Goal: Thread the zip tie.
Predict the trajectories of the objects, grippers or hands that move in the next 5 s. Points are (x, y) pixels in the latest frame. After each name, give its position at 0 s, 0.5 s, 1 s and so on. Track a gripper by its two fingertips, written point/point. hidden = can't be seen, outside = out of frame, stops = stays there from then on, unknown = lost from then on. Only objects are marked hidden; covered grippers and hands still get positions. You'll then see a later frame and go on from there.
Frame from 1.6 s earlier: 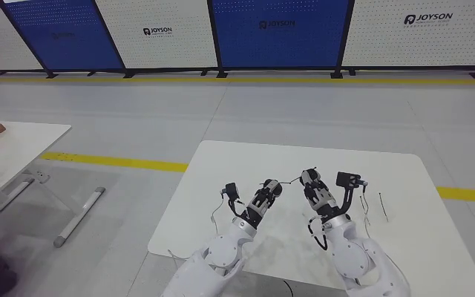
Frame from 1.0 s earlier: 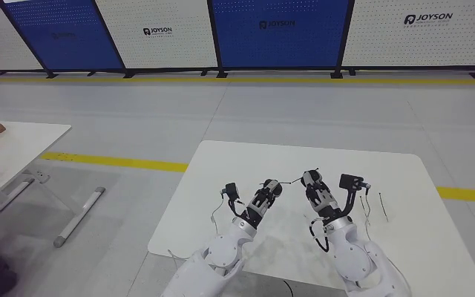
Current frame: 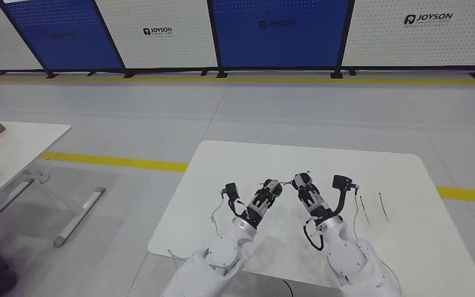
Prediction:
black zip tie: (296, 179) (308, 177) (308, 177) (310, 176) (310, 180) (311, 181) (312, 180) (304, 175) (304, 176) (301, 177) (300, 177)
robot's right gripper: (295, 175)/(295, 175) (307, 173)/(307, 173) (307, 173)/(307, 173) (307, 172)/(308, 172) (309, 176)/(309, 176) (310, 177)/(310, 177) (311, 177)/(311, 177) (304, 171)/(304, 171) (304, 172)/(304, 172) stops

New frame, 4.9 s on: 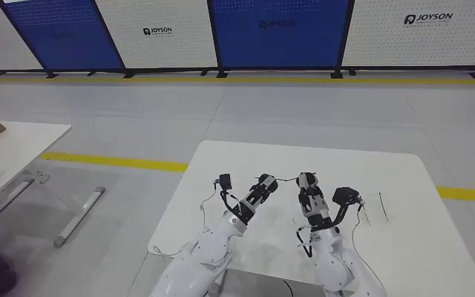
robot's left gripper: (274, 174)/(274, 174) (274, 174)/(274, 174) (274, 174)/(274, 174) (277, 174)/(276, 174) (275, 174)/(275, 173) (277, 174)/(277, 174) (278, 175)/(278, 174) (277, 177)/(277, 176) (277, 186)/(282, 176) (282, 180)/(282, 180) (284, 179)/(284, 179)
robot's right gripper: (301, 173)/(301, 173) (295, 174)/(296, 174) (295, 172)/(295, 172) (294, 173)/(295, 173) (296, 174)/(296, 174) (294, 176)/(298, 176) (293, 176)/(293, 176) stops

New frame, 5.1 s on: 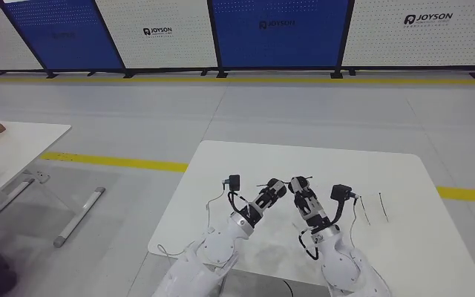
robot's left gripper: (283, 180)/(283, 179) (283, 179)/(283, 179) (284, 182)/(284, 182) (283, 182)/(283, 182) (285, 185)/(285, 185) (284, 183)/(284, 183) (284, 184)/(284, 184) (282, 183)/(282, 183) (282, 184)/(282, 184) (274, 187)/(283, 179) (280, 182)/(283, 180)
robot's right gripper: (292, 178)/(292, 178) (293, 180)/(293, 180) (289, 181)/(289, 181) (289, 182)/(289, 182) (293, 180)/(299, 180) (296, 180)/(296, 180) (294, 181)/(295, 181) (289, 183)/(301, 182) (296, 181)/(296, 181) (298, 180)/(298, 180) (300, 179)/(300, 179)

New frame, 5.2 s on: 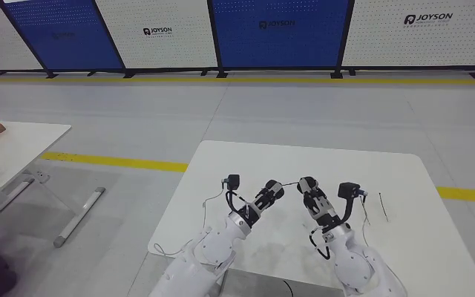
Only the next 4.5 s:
black zip tie: (275, 186) (275, 185) (275, 183) (277, 185) (281, 187) (282, 189) stops
black zip tie: (299, 182) (299, 179) (299, 177) (301, 178) (305, 180) (307, 182) (305, 184) (300, 186) (296, 189) (292, 192)
robot's right gripper: (300, 179)/(300, 179) (298, 189)/(317, 188) (293, 194)/(323, 191) (288, 194)/(317, 189) (288, 189)/(302, 186) (287, 189)/(298, 186) (289, 188)/(295, 187) (292, 189)/(293, 189) (290, 192)/(290, 192) (289, 195)/(289, 195)

